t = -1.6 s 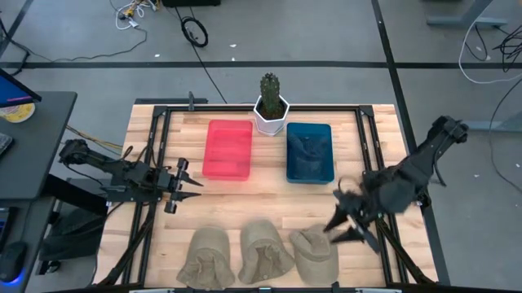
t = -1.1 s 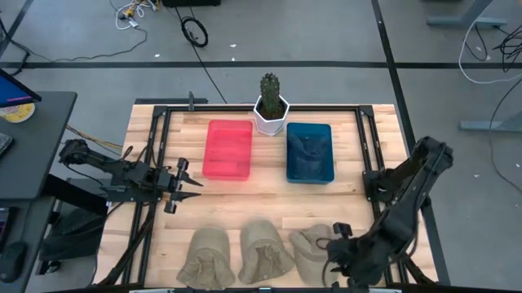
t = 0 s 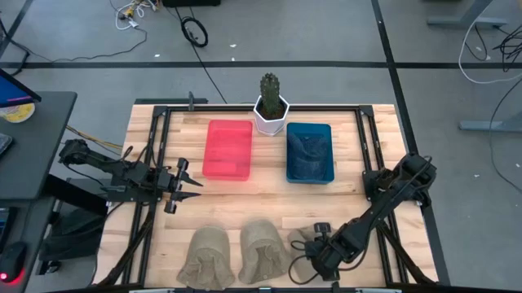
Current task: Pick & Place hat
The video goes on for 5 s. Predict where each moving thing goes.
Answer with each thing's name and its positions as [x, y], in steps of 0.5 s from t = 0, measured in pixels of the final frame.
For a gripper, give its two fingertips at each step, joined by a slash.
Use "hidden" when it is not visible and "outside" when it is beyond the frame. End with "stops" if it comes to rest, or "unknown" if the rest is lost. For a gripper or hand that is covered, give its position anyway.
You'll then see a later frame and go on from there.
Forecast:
khaki baseball cap: [315, 255] [315, 254] [315, 253] [315, 253] [315, 253] [316, 253] [318, 252] [321, 237] [314, 216] [295, 192] [274, 167]
robot's right gripper: [317, 260]/[316, 252] [325, 248]/[325, 248] [324, 256]/[323, 254] [323, 262]/[321, 246] [322, 264]/[321, 243] [321, 266]/[320, 247] [324, 254]/[323, 253] [326, 248]/[326, 247] [316, 223]/[316, 223] [295, 201]/[295, 201] [276, 171]/[276, 171]

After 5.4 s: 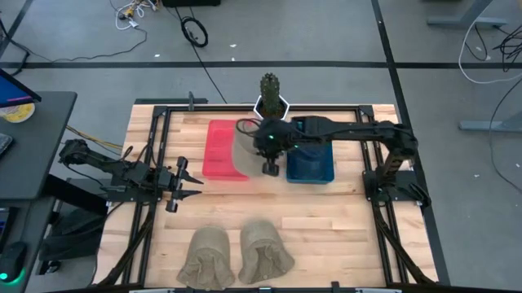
khaki baseball cap: [254, 151] [232, 146] [231, 147] [230, 149] [230, 153] stops
khaki baseball cap: [264, 253] [264, 253] [264, 253] [264, 253] [264, 253] [264, 253] [264, 253] [264, 253] [264, 253] [264, 254] [259, 243]
robot's right gripper: [258, 153]/[258, 153] [238, 150]/[238, 149] [231, 147]/[231, 147] [234, 152]/[234, 152] [234, 154]/[234, 153] [232, 156]/[233, 150] [240, 162]/[241, 153] [257, 220]/[255, 210] [264, 247]/[260, 236] [261, 249]/[257, 239] [259, 242]/[259, 242]

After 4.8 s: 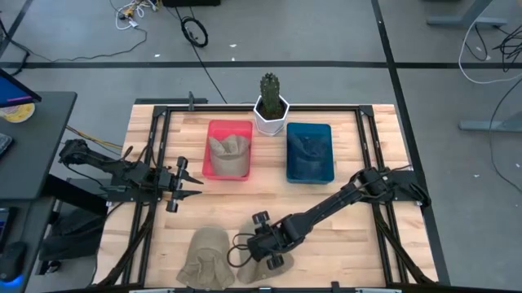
khaki baseball cap: [263, 254] [252, 227] [241, 200] [231, 169] [225, 145] [225, 139] [228, 144] stops
robot's right gripper: [259, 245]/[257, 238] [259, 237]/[259, 237] [246, 200]/[246, 200] [233, 157]/[233, 157] [226, 134]/[226, 134] [229, 131]/[229, 131] [231, 138]/[231, 138] [229, 139]/[230, 136] [229, 138]/[232, 132] [235, 161]/[237, 155] [243, 182]/[244, 174]

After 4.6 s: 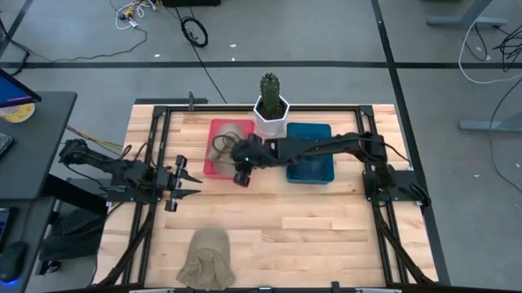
robot's left gripper: [203, 183]/[201, 191] [203, 183]/[201, 191] [203, 182]/[202, 191] [204, 182]/[202, 190] [184, 199]/[179, 207] [193, 233]/[187, 241] [196, 257]/[190, 265] [208, 261]/[204, 269] [223, 251]/[221, 259] [226, 267]/[223, 274] [216, 258]/[214, 269]
robot's right gripper: [234, 164]/[236, 157] [253, 184]/[253, 175] [295, 178]/[294, 169] [310, 174]/[309, 166] [324, 172]/[323, 163] [329, 171]/[328, 163] [324, 169]/[325, 161] [321, 173]/[322, 166] stops

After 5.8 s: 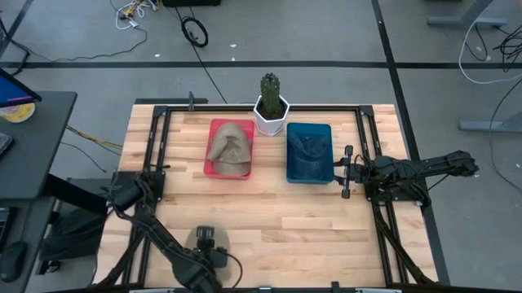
khaki baseball cap: [206, 256] [206, 245] [217, 214] [226, 160] [225, 149] [226, 143] [228, 145] [226, 146] [226, 146] [228, 148] [230, 149]
robot's left gripper: [211, 244]/[210, 252] [205, 244]/[205, 244] [222, 213]/[222, 213] [228, 158]/[228, 158] [230, 143]/[230, 143] [230, 136]/[230, 136] [232, 142]/[232, 142] [233, 139]/[233, 143] [227, 135]/[228, 143] [209, 150]/[209, 150] [218, 162]/[218, 162]

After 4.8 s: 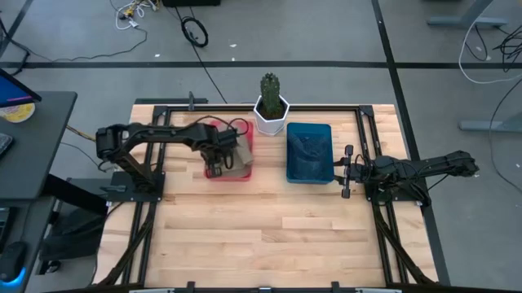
robot's left gripper: [216, 160]/[216, 160] [214, 159]/[214, 159] [235, 148]/[235, 148] [248, 153]/[248, 153] [243, 155]/[243, 155] [243, 156]/[243, 156] [230, 141]/[230, 141] [231, 147]/[231, 147] [234, 142]/[234, 143] [240, 139]/[240, 140] [257, 163]/[257, 165]

